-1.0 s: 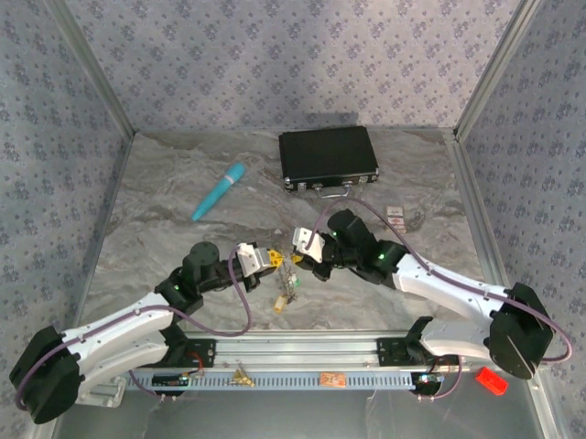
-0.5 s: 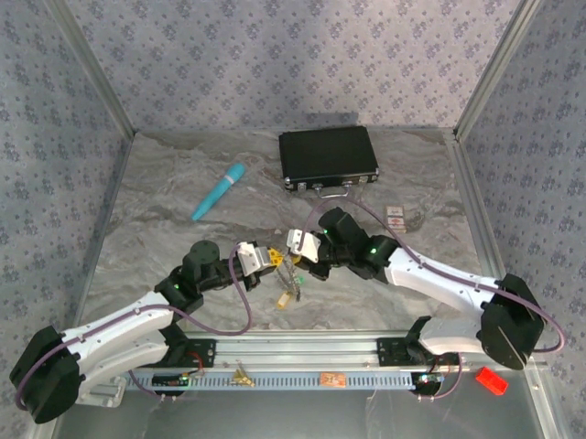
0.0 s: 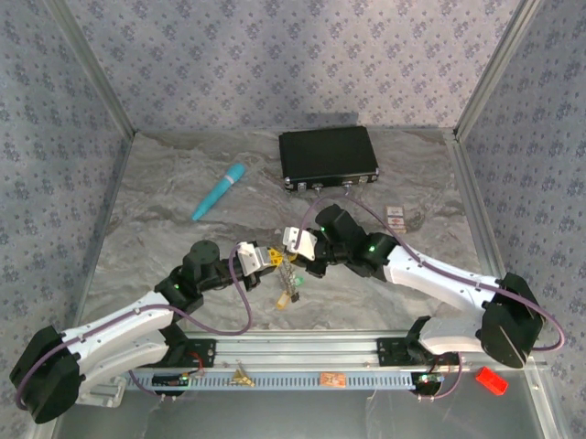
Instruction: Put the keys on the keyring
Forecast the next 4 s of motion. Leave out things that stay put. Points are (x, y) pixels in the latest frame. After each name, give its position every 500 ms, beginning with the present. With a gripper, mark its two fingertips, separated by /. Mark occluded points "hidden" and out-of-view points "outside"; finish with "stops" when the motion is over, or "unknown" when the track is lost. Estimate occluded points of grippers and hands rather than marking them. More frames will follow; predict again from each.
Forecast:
large metal keyring with tagged keys: (289, 279) (291, 279) (264, 268) (248, 260) (269, 266) (283, 271) stops
key with yellow tag: (290, 258) (294, 256) (273, 249) (269, 254) (305, 266) (323, 270) stops
robot's left gripper: (282, 257)/(282, 257) (280, 253)/(283, 263) (224, 210)/(256, 233) (170, 207)/(210, 211) (174, 215)/(211, 218) (164, 217)/(200, 217) (159, 220)/(193, 216) (170, 217)/(202, 216) (165, 210)/(196, 207)
robot's right gripper: (289, 257)/(289, 256) (295, 257)/(295, 257) (277, 246)/(277, 246) (249, 238)/(249, 237) (315, 265)/(315, 264) (341, 253)/(346, 242) (391, 221)/(406, 219) (392, 215)/(406, 214) (394, 210)/(411, 209)

